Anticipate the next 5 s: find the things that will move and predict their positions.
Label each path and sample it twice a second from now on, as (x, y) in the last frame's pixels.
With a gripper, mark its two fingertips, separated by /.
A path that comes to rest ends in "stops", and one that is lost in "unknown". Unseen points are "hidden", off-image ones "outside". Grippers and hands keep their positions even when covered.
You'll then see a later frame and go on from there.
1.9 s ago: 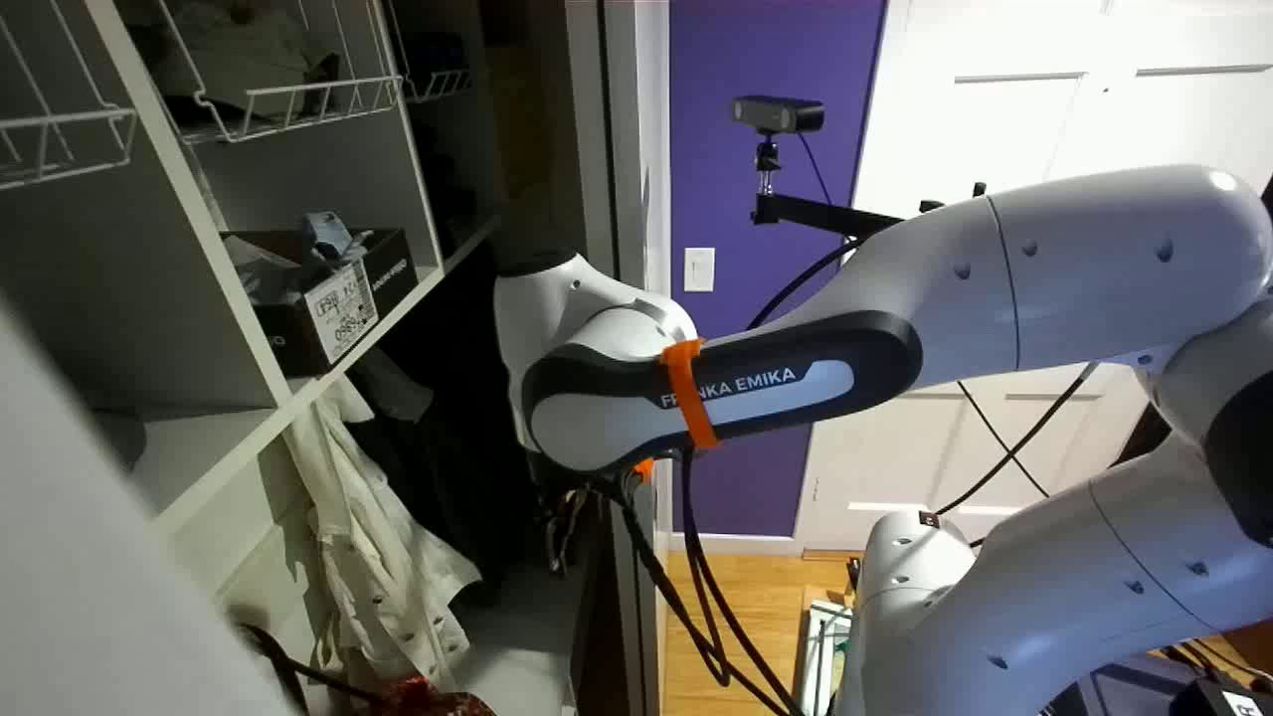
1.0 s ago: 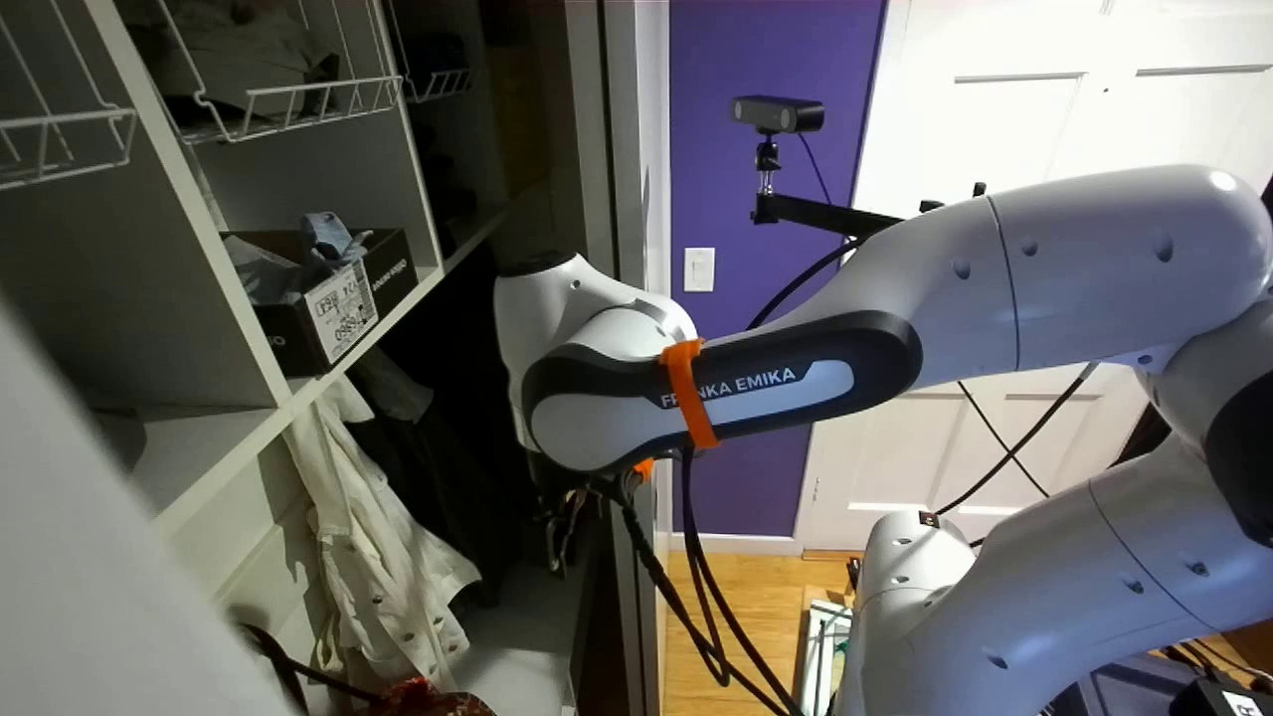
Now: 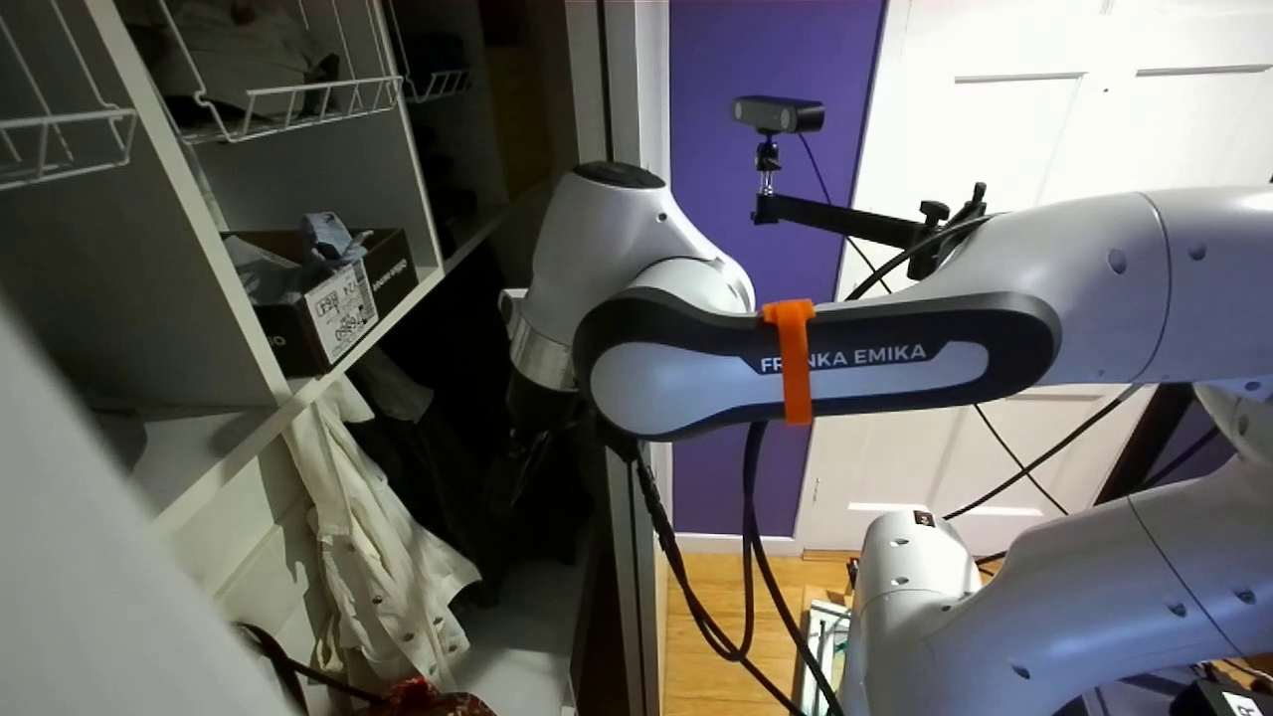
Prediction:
gripper: (534, 454)/(500, 507) (478, 405)/(431, 450) (406, 340)/(346, 379) (409, 314)/(344, 344) (421, 245)/(348, 252) (421, 246)/(348, 251) (406, 248)/(335, 266) (387, 221)/(323, 250) (368, 221)/(305, 251) (367, 225)/(309, 255) (352, 233)/(327, 247)

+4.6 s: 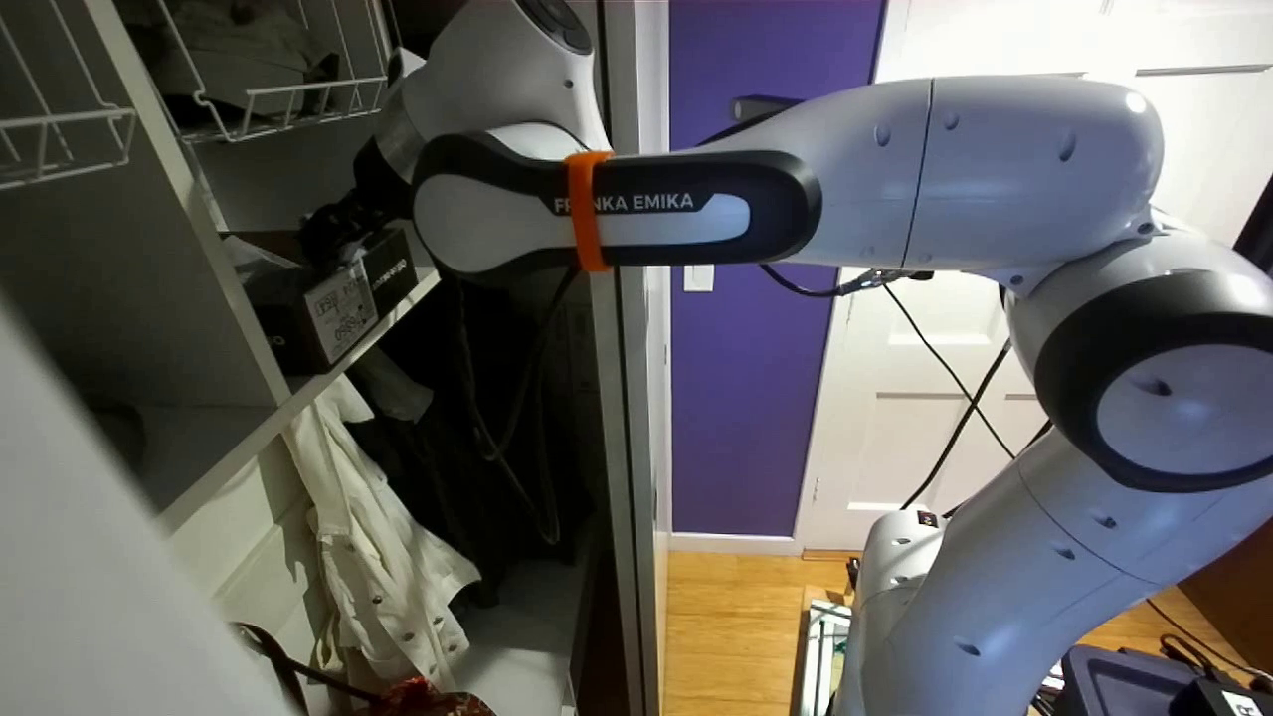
light blue sock: (320, 253) (320, 245) (320, 238) (328, 226) (340, 211) (352, 205) (357, 203) (376, 181) (399, 142) (408, 104) (409, 68)
gripper: (363, 226)/(312, 253) (349, 235)/(330, 245) (338, 216)/(330, 220) (345, 171)/(336, 172) (348, 141)/(338, 140) (358, 108)/(347, 105) (356, 111)/(345, 108) (382, 43)/(371, 38) outside outside outside

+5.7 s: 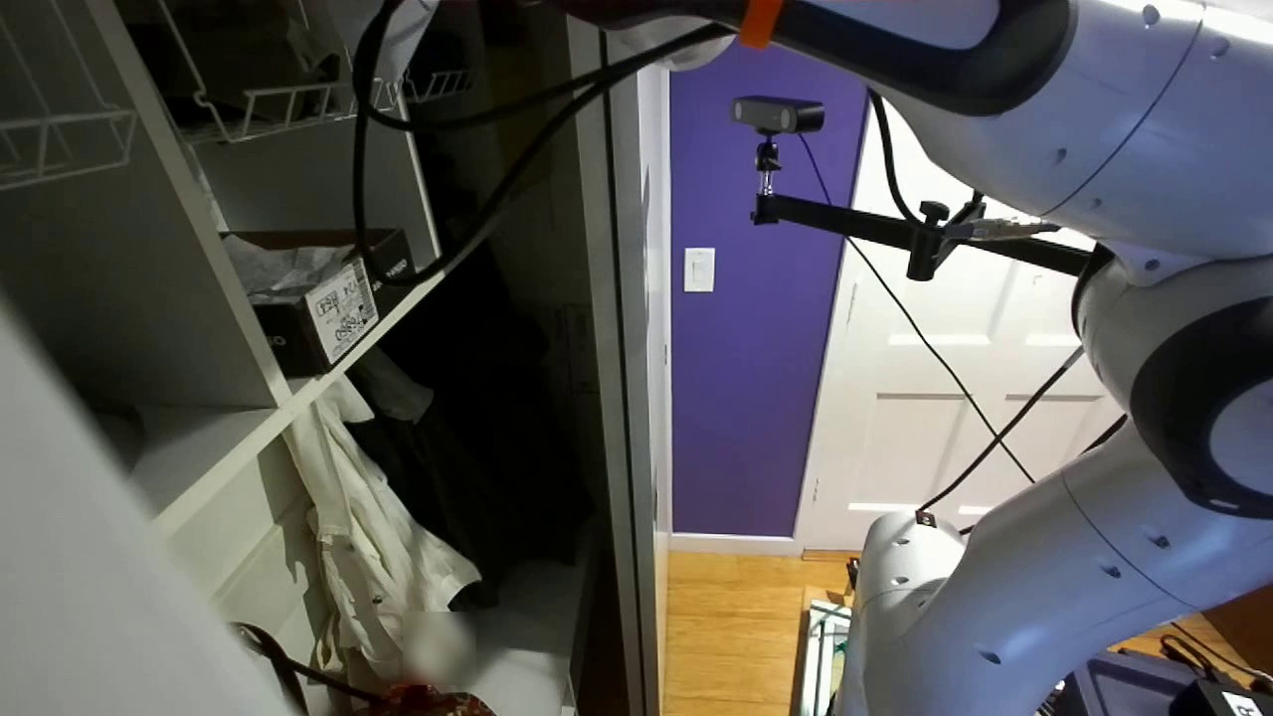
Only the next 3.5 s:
light blue sock: (410, 20) (332, 25) (321, 26) (325, 27) (309, 34) (286, 41) (275, 40) hidden

